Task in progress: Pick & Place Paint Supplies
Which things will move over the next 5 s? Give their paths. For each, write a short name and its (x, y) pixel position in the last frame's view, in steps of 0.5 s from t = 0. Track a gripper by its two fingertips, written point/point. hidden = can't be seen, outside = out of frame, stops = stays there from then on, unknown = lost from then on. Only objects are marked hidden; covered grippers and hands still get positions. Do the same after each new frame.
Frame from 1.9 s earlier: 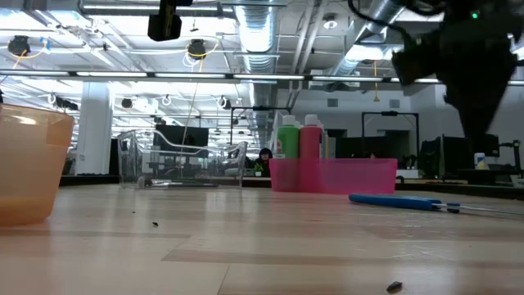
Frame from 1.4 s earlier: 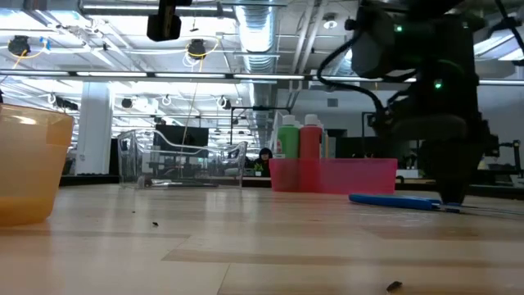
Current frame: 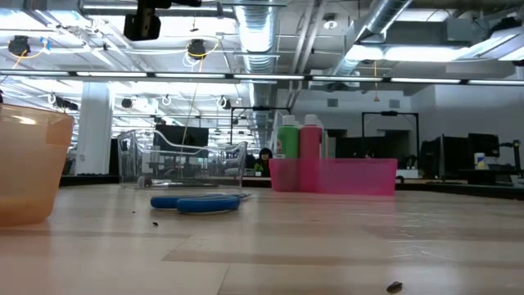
blue-handled scissors: (200, 202) (200, 202) (200, 202) (200, 202) (200, 202) (200, 202) (200, 202) (204, 202) (205, 202) (199, 201) (185, 201)
robot's left gripper: (199, 5)/(199, 5) (203, 15)/(203, 15) (211, 41)/(211, 41) (218, 55)/(218, 55) (191, 73)/(191, 73) (188, 123)/(191, 122) (146, 193)/(167, 190) (157, 191)/(178, 186) (166, 198)/(186, 194) (148, 221)/(160, 223) (114, 217)/(117, 220)
robot's right gripper: outside outside (439, 24)/(439, 24) (436, 56)/(436, 56) (431, 61)/(431, 61) stops

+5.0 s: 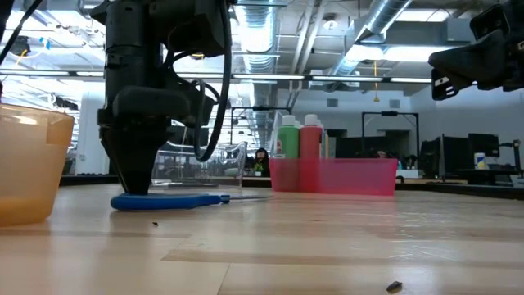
blue-handled scissors: (185, 201) (186, 150) (193, 82) hidden hidden hidden hidden hidden hidden hidden hidden
robot's left gripper: (114, 217)/(117, 220) (120, 208)/(120, 208) (206, 13)/(207, 11) outside outside outside outside outside outside outside outside

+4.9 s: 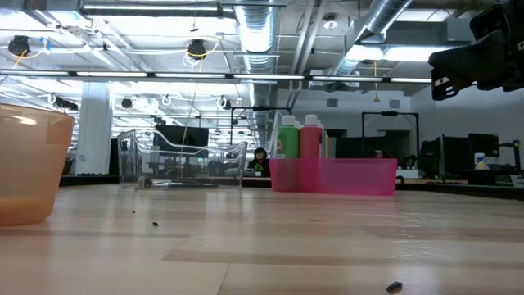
robot's left gripper: outside outside outside outside outside (72, 13)/(72, 13) (62, 26)/(62, 26) (67, 40)/(67, 40) (69, 52)/(69, 52) (65, 26)/(65, 26) (78, 16)/(78, 16)

